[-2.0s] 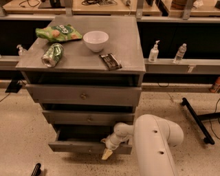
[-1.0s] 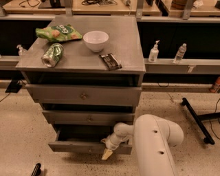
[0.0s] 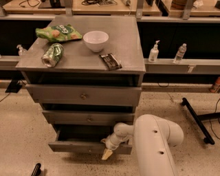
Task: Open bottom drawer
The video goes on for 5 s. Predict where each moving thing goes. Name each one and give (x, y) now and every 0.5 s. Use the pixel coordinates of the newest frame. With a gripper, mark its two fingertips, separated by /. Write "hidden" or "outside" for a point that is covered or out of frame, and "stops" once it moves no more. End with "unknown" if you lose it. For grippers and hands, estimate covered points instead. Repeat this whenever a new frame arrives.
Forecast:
robot gripper: (101, 141)/(103, 159) (101, 141)/(103, 159) (101, 141)/(104, 163) (102, 137)/(105, 162) (103, 134)/(106, 162) (103, 133)/(106, 159) (102, 137)/(104, 161) (101, 141)/(103, 164) (102, 142)/(103, 167) (103, 152)/(104, 175) (104, 150)/(107, 174)

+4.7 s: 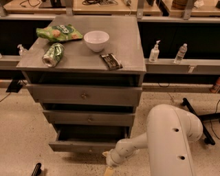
robot gripper: (103, 153)/(105, 175) (105, 149)/(108, 173) (106, 145)/(108, 169) (106, 141)/(108, 165) (104, 138)/(107, 161) (102, 136)/(105, 158) (102, 139)/(105, 162) (102, 142)/(105, 169) (102, 144)/(105, 172) stops

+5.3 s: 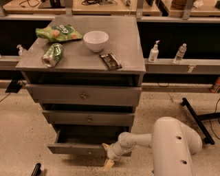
robot gripper: (102, 144)/(104, 171) (102, 144)/(105, 172) (102, 144)/(107, 174) (103, 141)/(107, 167) (104, 134)/(106, 145) (104, 131)/(105, 142) (103, 133)/(104, 143) (102, 139)/(103, 141) (101, 142)/(102, 144) (102, 144)/(103, 145) (102, 145)/(103, 147)

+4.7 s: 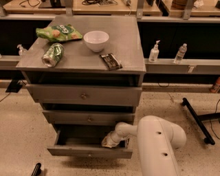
robot gripper: (102, 144)/(103, 146) (103, 145)/(104, 147) (105, 144)/(106, 145) (106, 141)/(107, 143) (105, 141)/(106, 143) (101, 140)/(102, 142) (98, 143)/(99, 145) (96, 146)/(97, 148) stops

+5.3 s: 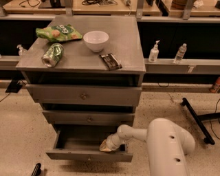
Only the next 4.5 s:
robot gripper: (100, 149)/(100, 150) (105, 144)/(106, 146) (107, 142)/(108, 144) (104, 141)/(105, 142) (101, 141)/(102, 143) (100, 147)/(100, 149) (99, 152)/(100, 153) (100, 155)/(101, 157) (102, 152)/(103, 154) (106, 148)/(107, 150)

